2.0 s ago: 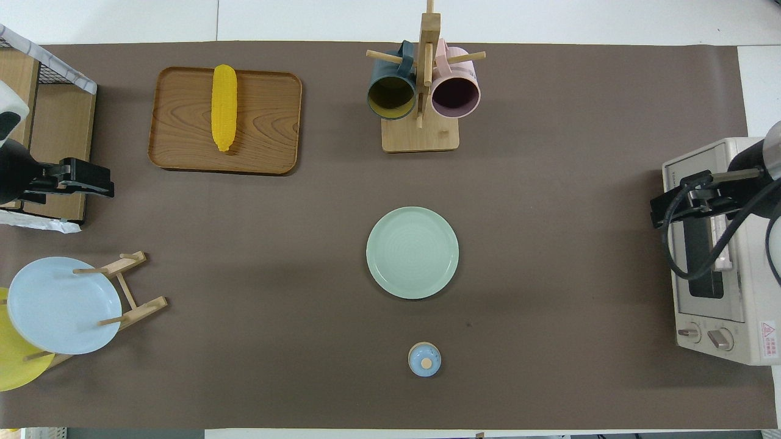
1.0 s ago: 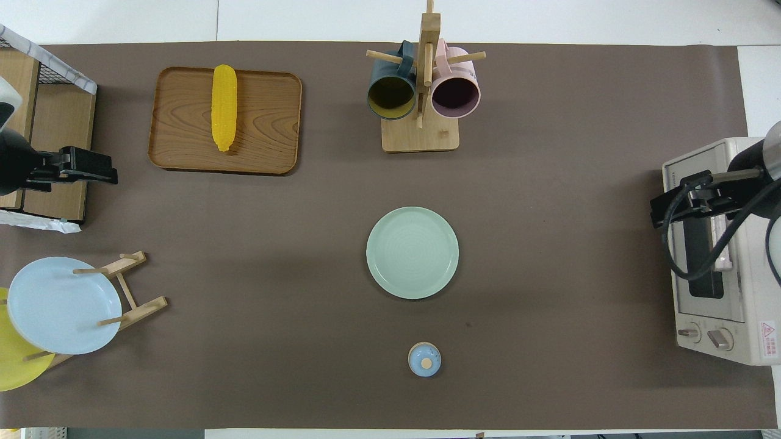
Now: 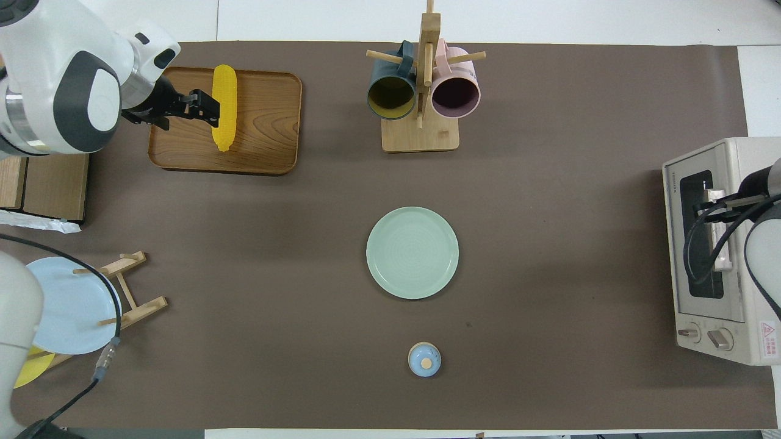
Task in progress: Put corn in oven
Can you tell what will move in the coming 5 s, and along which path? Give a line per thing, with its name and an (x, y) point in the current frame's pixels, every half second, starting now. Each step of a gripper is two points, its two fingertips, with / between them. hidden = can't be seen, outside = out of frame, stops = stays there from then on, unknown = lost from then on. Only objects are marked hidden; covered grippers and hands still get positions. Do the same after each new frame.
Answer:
yellow corn cob: (225, 107) (225, 107) (225, 107) (227, 104) (241, 117) (312, 182) (388, 244) (418, 262) stops
toaster oven door with glass window: (704, 232) (704, 232) (704, 232) (690, 233) (665, 235) (648, 237) (639, 238) (633, 239) stops
robot's left gripper: (213, 119)/(167, 122) (231, 99)/(190, 103) (235, 97)/(197, 100) (235, 97)/(213, 98) (232, 84)/(208, 92) (331, 175)/(303, 183) (406, 229)/(379, 233) (428, 248)/(404, 251) (427, 245)/(399, 247) (401, 223)/(355, 227) (259, 159)/(205, 173)
robot's right gripper: (702, 217)/(702, 217) (717, 222)/(716, 222) (723, 228)/(722, 228) (702, 228)/(702, 228) (648, 231)/(648, 231) (611, 230)/(610, 230) (597, 231)/(597, 231) (586, 235)/(586, 235) (584, 237)/(584, 237) (555, 235)/(552, 235) (464, 244)/(452, 245)

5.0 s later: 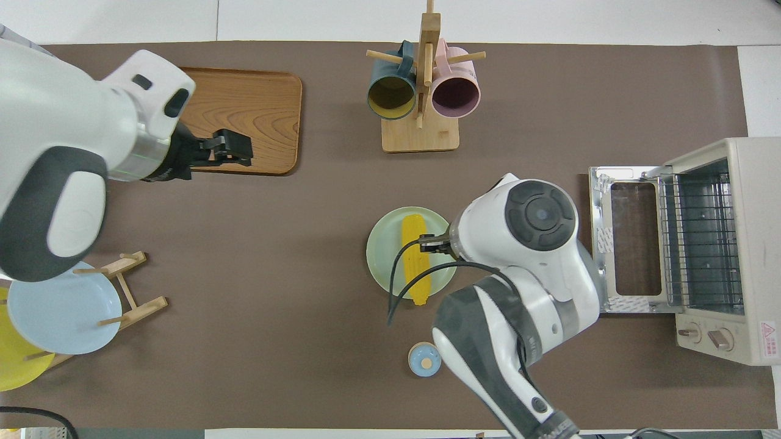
yellow corn cob: (416, 259) (416, 259) (416, 259) (417, 258) (443, 249) (496, 218) (603, 198) hidden hidden (687, 233) hidden
light green plate: (412, 252) (412, 252) (412, 252) (413, 252) (431, 245) (494, 217) hidden hidden (697, 230) stops
robot's left gripper: (244, 156)/(190, 170) (144, 175)/(83, 182) (132, 193)/(70, 200) (118, 192)/(56, 200) (115, 189)/(51, 196) (106, 189)/(41, 195) stops
robot's right gripper: (456, 246)/(442, 247) (365, 255)/(349, 256) (370, 252)/(353, 253) (373, 258)/(366, 258) (388, 251)/(387, 251) (448, 222)/(447, 222) (577, 218)/(576, 219) (646, 230)/(645, 230) (659, 240)/(653, 241) (648, 241)/(634, 243) (583, 250)/(582, 250)

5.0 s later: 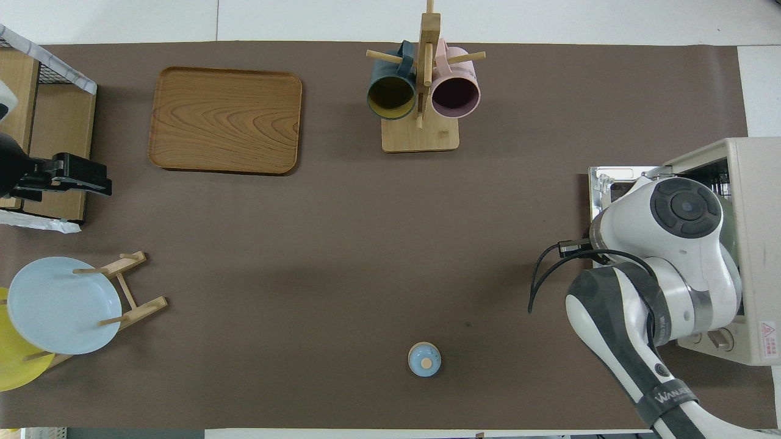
light green plate: (693, 234) (693, 234) (693, 234) (693, 234) hidden (735, 234) stops
toaster oven door with glass window: (632, 239) (632, 239) (632, 239) (640, 238) (665, 235) (694, 232) (704, 232) stops
robot's right gripper: (582, 252)/(582, 252) (579, 270)/(578, 270) (585, 276)/(584, 276) (590, 276)/(590, 276) (640, 267)/(639, 267) (720, 259)/(720, 259) (729, 243)/(715, 246) (718, 212)/(667, 222) (723, 204)/(659, 218) (716, 210)/(648, 224) (728, 212)/(659, 222)

